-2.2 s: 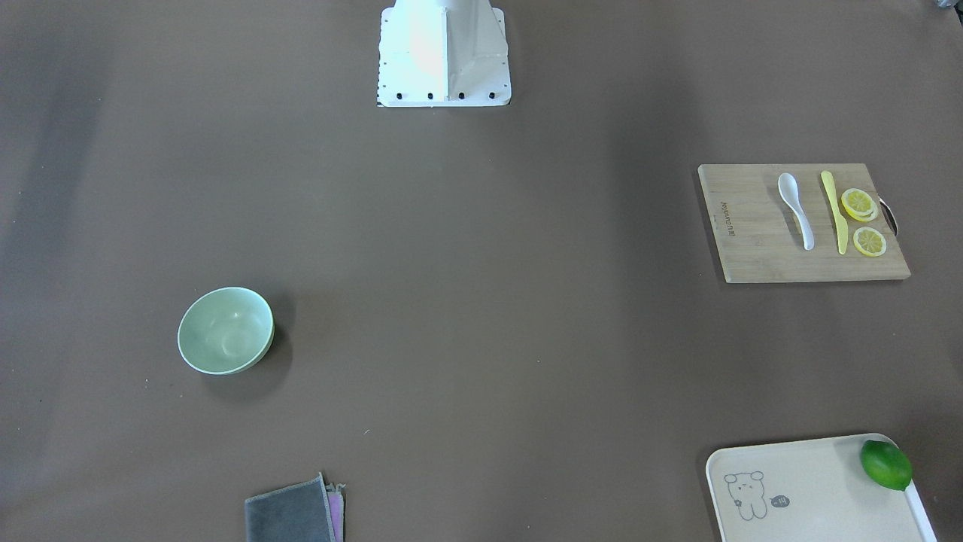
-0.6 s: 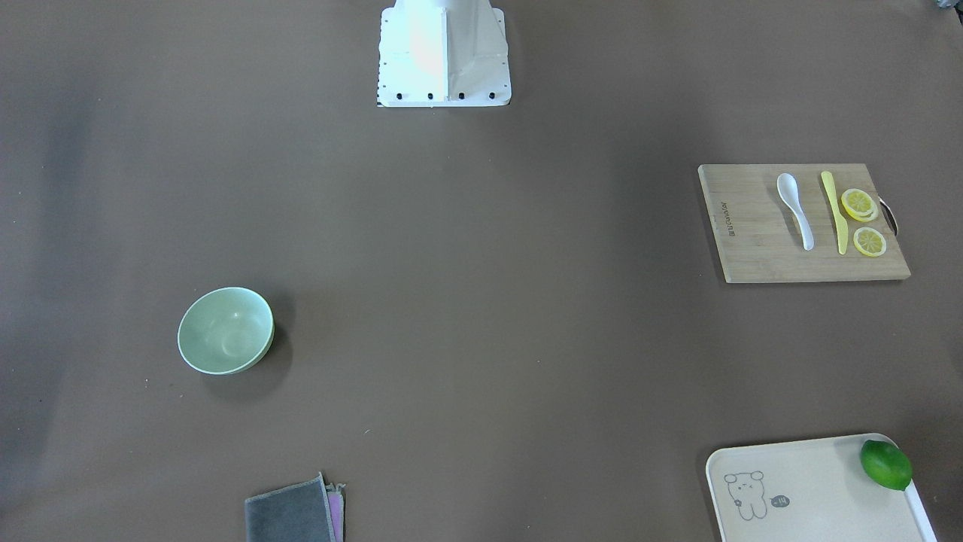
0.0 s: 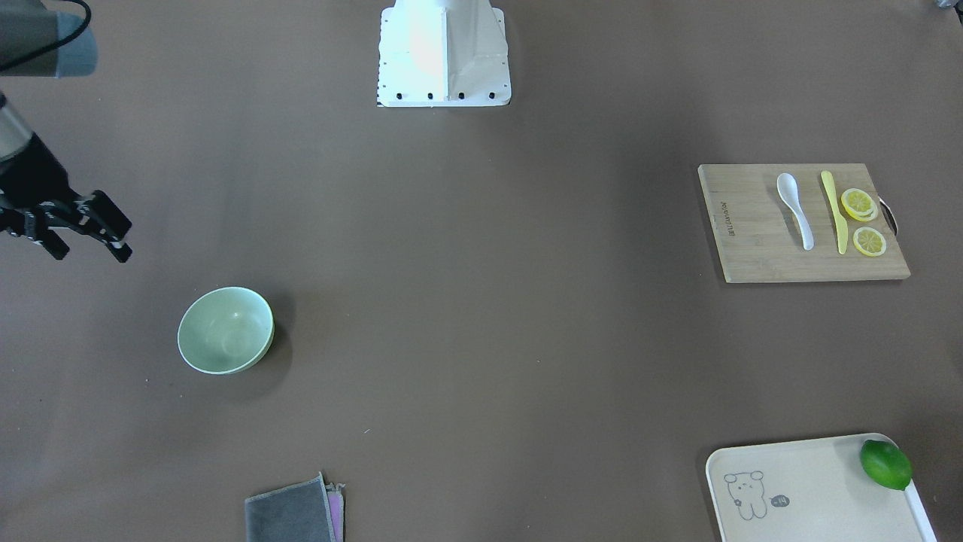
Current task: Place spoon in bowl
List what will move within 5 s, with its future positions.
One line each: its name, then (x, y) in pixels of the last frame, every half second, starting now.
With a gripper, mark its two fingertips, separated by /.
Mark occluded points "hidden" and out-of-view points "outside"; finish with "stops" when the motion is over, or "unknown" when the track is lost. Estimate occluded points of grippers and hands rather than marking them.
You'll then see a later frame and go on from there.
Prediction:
pale green bowl: (226, 331) (254, 326) (282, 321) (310, 316) (390, 288) (444, 259) (472, 244) stops
robot's left gripper: outside outside outside outside outside outside outside/(915, 180) (874, 201)/(830, 202) (850, 216)/(808, 221) (831, 228)/(800, 230) (810, 229)/(785, 231)
robot's right gripper: (123, 259)/(63, 257) (211, 313)/(164, 308) (224, 322)/(202, 319) (279, 317)/(276, 317) (410, 262)/(407, 261) (452, 235)/(434, 231) (419, 245)/(364, 237) (218, 255)/(151, 258) (50, 239)/outside (25, 235)/outside (25, 235)/outside

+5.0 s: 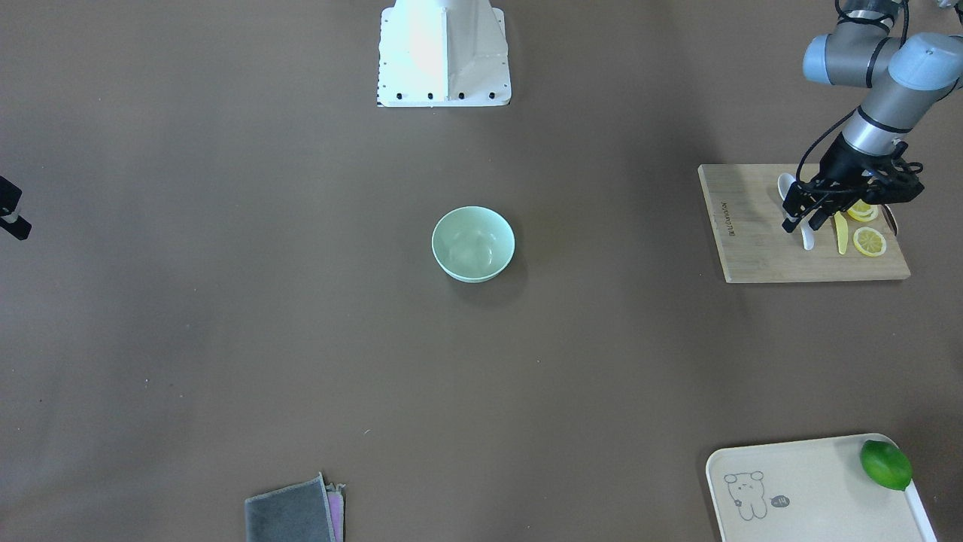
white spoon: (794, 208) (793, 208) (780, 205) (688, 224) (583, 247) (527, 256) (481, 263) stops
robot's left gripper: (810, 229)/(785, 231) (806, 230)/(787, 232) (791, 229)/(784, 230) (733, 249)/(727, 250) (588, 268)/(582, 270) (491, 262)/(484, 264) (510, 246)/(474, 254) (614, 216)/(561, 223) (821, 196)/(749, 199) outside/(924, 170) outside/(948, 153)
robot's right gripper: (25, 235)/outside (25, 235)/outside (25, 234)/outside (19, 232)/outside (14, 229)/outside (13, 228)/outside (10, 229)/outside outside outside outside outside

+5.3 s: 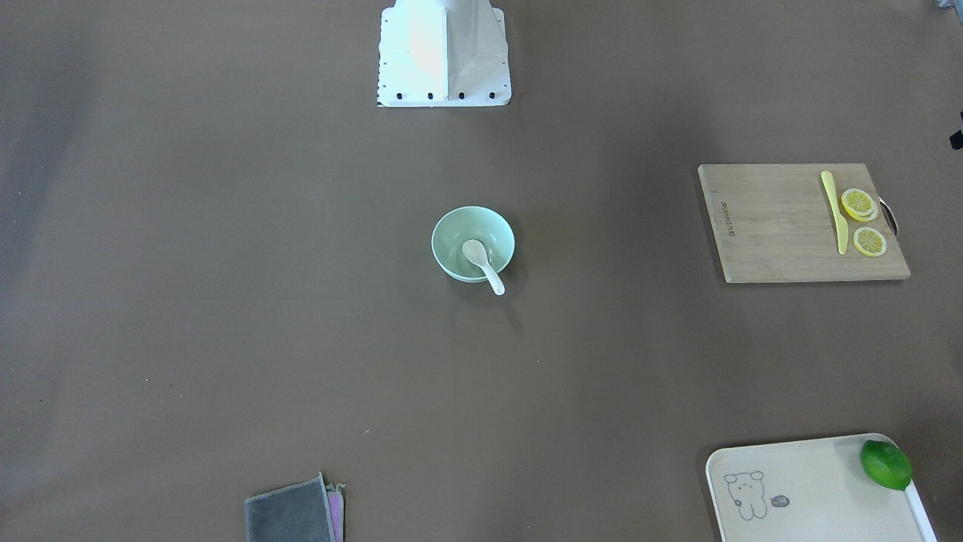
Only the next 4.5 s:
robot's left gripper: outside/(953, 147) outside/(955, 137) outside outside stops

